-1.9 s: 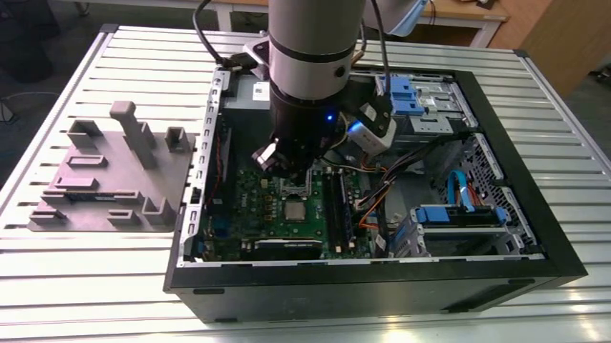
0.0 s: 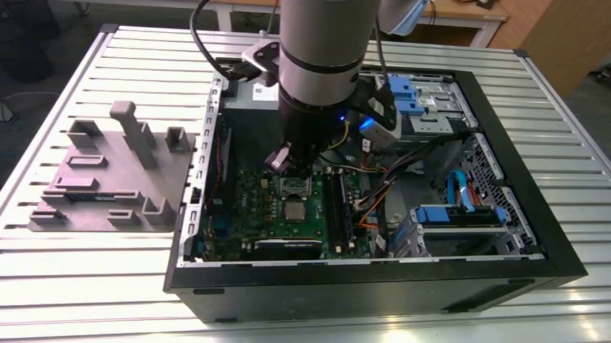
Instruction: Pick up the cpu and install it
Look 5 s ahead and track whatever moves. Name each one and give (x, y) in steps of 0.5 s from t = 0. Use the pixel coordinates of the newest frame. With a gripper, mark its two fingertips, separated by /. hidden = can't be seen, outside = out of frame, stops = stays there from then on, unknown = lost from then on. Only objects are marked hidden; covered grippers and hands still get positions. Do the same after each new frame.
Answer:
gripper: (305, 176)/(305, 176) (312, 175)/(312, 175) (310, 178)/(310, 178) (313, 179)/(313, 179) (317, 175)/(317, 175) (320, 173)/(320, 173) (323, 171)/(323, 171) (322, 173)/(322, 173) (325, 171)/(325, 171) stops

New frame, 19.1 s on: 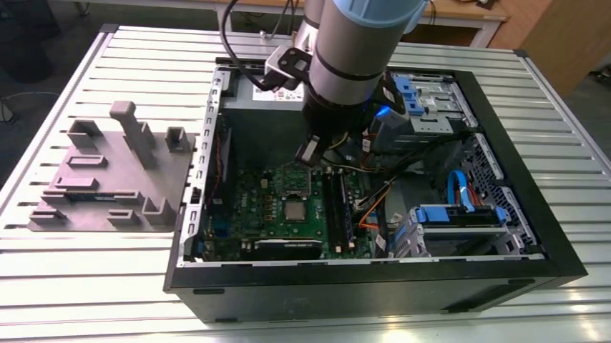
metal CPU socket load plate: (296, 183) (296, 185) (296, 187) (295, 189) (295, 191) (295, 194) (295, 199) (295, 209) stops
gripper: (315, 160)/(315, 161) (315, 163)/(315, 163) (315, 166)/(315, 166) (315, 170)/(315, 170) (315, 174)/(315, 174) (315, 176)/(315, 176) (315, 178)/(315, 178) (314, 179)/(314, 179) (307, 181)/(307, 181) stops

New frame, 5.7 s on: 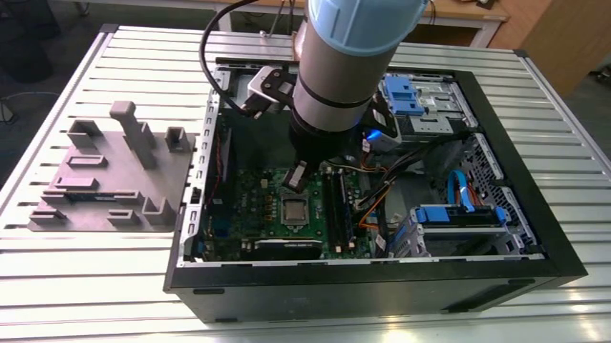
gripper: (306, 181)/(306, 182) (311, 181)/(311, 181) (312, 179)/(312, 179) (314, 177)/(314, 177) (319, 176)/(318, 176) (321, 172)/(321, 172) (322, 170)/(322, 170) (325, 170)/(325, 170) stops

